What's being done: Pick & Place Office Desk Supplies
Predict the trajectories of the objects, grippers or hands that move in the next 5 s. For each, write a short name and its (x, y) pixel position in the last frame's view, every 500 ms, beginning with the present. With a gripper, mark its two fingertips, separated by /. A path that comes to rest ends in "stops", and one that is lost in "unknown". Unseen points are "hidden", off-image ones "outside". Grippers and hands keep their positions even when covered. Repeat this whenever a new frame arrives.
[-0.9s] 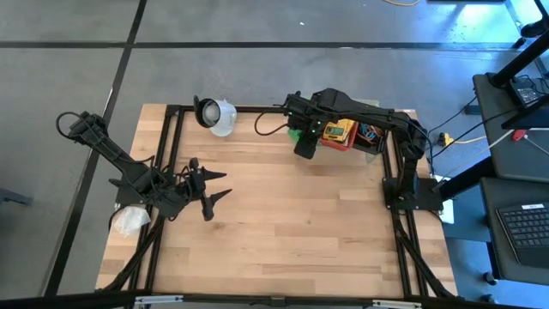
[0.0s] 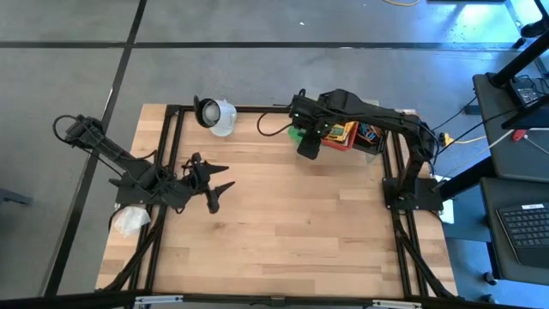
robot's left gripper: (229, 169)/(235, 182) (229, 161)/(234, 175) (214, 156)/(217, 168) (214, 163)/(216, 173) (216, 170)/(216, 181) (217, 173)/(216, 184) (219, 175)/(219, 186) (220, 181)/(219, 192) (215, 159)/(219, 169) (220, 181)/(219, 193) (219, 181)/(218, 190)
robot's right gripper: (308, 142)/(311, 135) (309, 129)/(311, 126) (355, 130)/(355, 130) (357, 169)/(357, 169) (348, 192)/(348, 192) (347, 196)/(347, 196) (347, 201)/(347, 201) (347, 203)/(347, 203) (345, 194)/(344, 193) (347, 202)/(346, 201) (347, 202)/(346, 201)

